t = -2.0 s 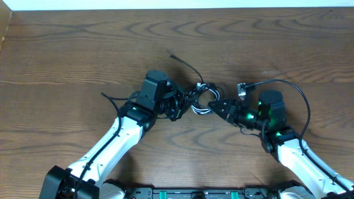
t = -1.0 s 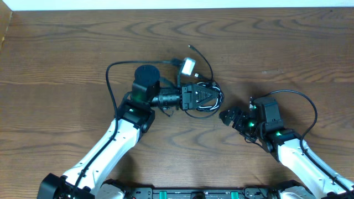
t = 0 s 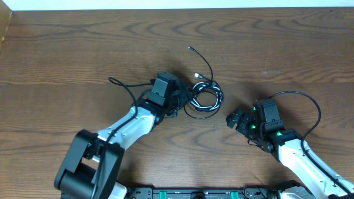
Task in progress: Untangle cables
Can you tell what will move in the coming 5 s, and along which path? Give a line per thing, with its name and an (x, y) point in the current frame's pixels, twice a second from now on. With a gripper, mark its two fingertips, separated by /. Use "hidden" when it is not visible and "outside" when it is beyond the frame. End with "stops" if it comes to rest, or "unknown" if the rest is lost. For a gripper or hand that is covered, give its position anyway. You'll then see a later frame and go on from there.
black cable: (206, 93) (206, 93) (206, 93) (205, 94) (204, 98) (201, 107) (200, 119) (200, 119) (205, 118) stops
white cable: (206, 96) (206, 96) (206, 96) (206, 96) (205, 99) (202, 105) (198, 113) (199, 113) (203, 112) stops
robot's left gripper: (182, 101)/(192, 91) (190, 101)/(197, 95) (189, 98)/(193, 95) (190, 96)/(191, 96) (193, 85)/(194, 85) (186, 80)/(187, 80) (169, 92)/(170, 91) (171, 104)/(183, 100) (175, 110)/(187, 105) (188, 113)/(198, 107) (191, 110)/(194, 109)
robot's right gripper: (228, 118)/(247, 131) (228, 118)/(247, 131) (228, 118)/(247, 131) (228, 118)/(247, 131) (229, 118)/(249, 131) (229, 118)/(249, 131) (214, 116)/(234, 122) (207, 113)/(221, 114) (215, 114)/(217, 114) stops

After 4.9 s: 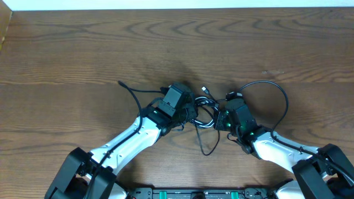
black cable: (206, 118) (205, 118) (198, 115) (194, 113) (192, 112) (188, 110) (183, 110) (181, 112) stops
white cable: (204, 112) (204, 111) (202, 111) (201, 111) (201, 111) (200, 111) (200, 111) (200, 111) (197, 108) (196, 107) (193, 107)
robot's left gripper: (191, 111)/(196, 109) (191, 107)/(192, 106) (177, 98)/(178, 97) (158, 104)/(159, 104) (144, 83)/(144, 82) (121, 88)/(122, 87) (110, 100)/(112, 93) (115, 111)/(121, 92) (134, 110)/(145, 95) (138, 119)/(151, 104) (128, 121)/(139, 104)
robot's right gripper: (215, 114)/(217, 114) (216, 114)/(217, 114) (216, 113)/(216, 114) (216, 113)/(217, 114) (211, 112)/(222, 113) (205, 108)/(226, 112) (210, 111)/(222, 113) (216, 114)/(216, 114) (207, 105)/(216, 104) (195, 104)/(207, 98) (177, 124)/(190, 113)

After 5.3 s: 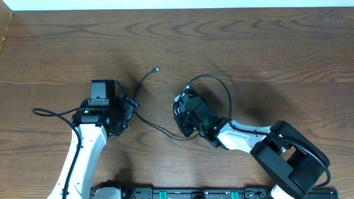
black cable: (180, 111) (181, 99) (193, 102) (205, 103) (217, 102) (216, 102) (216, 103) (216, 103) stops
white cable: (191, 107) (193, 88) (207, 90) (220, 91) (231, 91) (232, 92) (232, 93) (232, 94) (231, 94) (230, 96) (229, 97)
robot's left gripper: (122, 124)/(133, 106) (126, 116)/(140, 101) (146, 109)/(161, 101) (159, 100)/(176, 95) (178, 100)/(199, 102) (164, 105)/(183, 110) (182, 90)/(201, 97) (200, 85)/(216, 92) (210, 81)/(225, 90) (212, 80)/(223, 87) (213, 80)/(220, 84)
robot's right gripper: (176, 117)/(178, 116) (181, 87)/(181, 87) (198, 89)/(198, 89) (205, 92)/(205, 92) (227, 81)/(227, 81) (229, 81)/(229, 81) (229, 83)/(229, 83) (229, 84)/(229, 84) (229, 85)/(229, 86) (229, 88)/(229, 88) (227, 89)/(227, 89)

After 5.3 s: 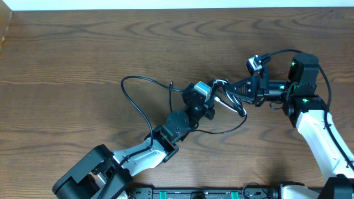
black cable: (216, 107) (222, 107) (227, 114) (225, 111) (223, 112) (221, 112) (218, 114) (226, 115) (220, 115) (198, 117) (195, 109)
white cable: (229, 98) (237, 95) (243, 100) (239, 98) (236, 99) (234, 100) (230, 102) (240, 110) (237, 114) (201, 124) (191, 121)
robot's left gripper: (216, 81)/(217, 82) (213, 83)/(214, 84) (205, 90)/(207, 91) (200, 98)/(218, 106) (209, 99)/(221, 101) (208, 99)/(217, 99) (211, 98)/(212, 98) (210, 101)/(210, 101) (196, 105)/(197, 106) (182, 103)/(183, 103) (181, 100)/(182, 100)
robot's right gripper: (226, 89)/(226, 89) (229, 83)/(229, 83) (240, 91)/(240, 91) (231, 89)/(231, 89) (229, 90)/(229, 90) (227, 91)/(227, 91) (222, 94)/(222, 94) (230, 97)/(230, 97) (239, 98)/(242, 101) (238, 93)/(258, 104) (215, 110)/(228, 113)

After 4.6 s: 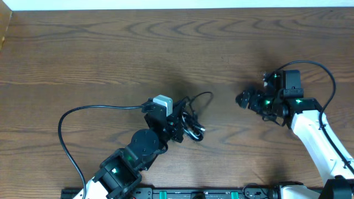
black cable: (193, 117) (193, 108) (184, 102) (180, 100) (177, 107) (170, 115) (170, 115) (180, 114) (190, 114) (195, 114) (196, 115)
white cable: (192, 127) (189, 120) (180, 111) (177, 109) (175, 108) (161, 106) (153, 104) (164, 107) (174, 111) (178, 113) (178, 113)
robot's left gripper: (181, 102)/(182, 103) (180, 100)/(182, 100) (161, 92)/(162, 92) (161, 92)/(161, 91) (160, 92)/(161, 91) (143, 84)/(144, 84) (137, 85)/(138, 84) (153, 87)/(154, 87) (168, 94)/(169, 94) (160, 111)/(161, 111) (175, 125)/(177, 125)
robot's right gripper: (237, 98)/(255, 107) (212, 114)/(224, 116) (206, 129)/(219, 132) (183, 120)/(194, 131) (170, 135)/(171, 137) (190, 142)/(190, 142) (219, 124)/(221, 125) (238, 103)/(256, 116) (229, 103)/(246, 111) (214, 110)/(234, 113) (218, 107)/(240, 111)

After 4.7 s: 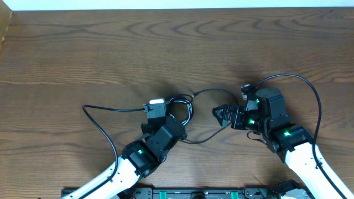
black cable: (196, 114) (196, 116) (196, 116) (196, 116) (196, 116) (196, 107) (196, 103) (196, 102) (197, 103) (197, 105) (198, 107)
white cable: (178, 113) (178, 113) (178, 113) (178, 113) (177, 113) (181, 99) (181, 94) (182, 93) (184, 95) (187, 102) (189, 108)
robot's left gripper: (162, 114)/(163, 114) (174, 135)/(196, 135) (152, 117)/(176, 111) (144, 109)/(168, 103) (158, 113)/(170, 114) (167, 98)/(168, 98) (162, 88)/(164, 88) (163, 87)/(165, 88) (168, 89)/(170, 89) (172, 91)/(174, 91) (175, 102)/(176, 103)
robot's right gripper: (214, 110)/(234, 113) (221, 105)/(243, 109) (223, 107)/(246, 112) (224, 107)/(247, 112) (224, 107)/(247, 113) (224, 110)/(247, 115) (207, 109)/(222, 107) (200, 111)/(201, 111) (188, 110)/(188, 110) (186, 107)/(186, 107) (187, 113)/(196, 114)

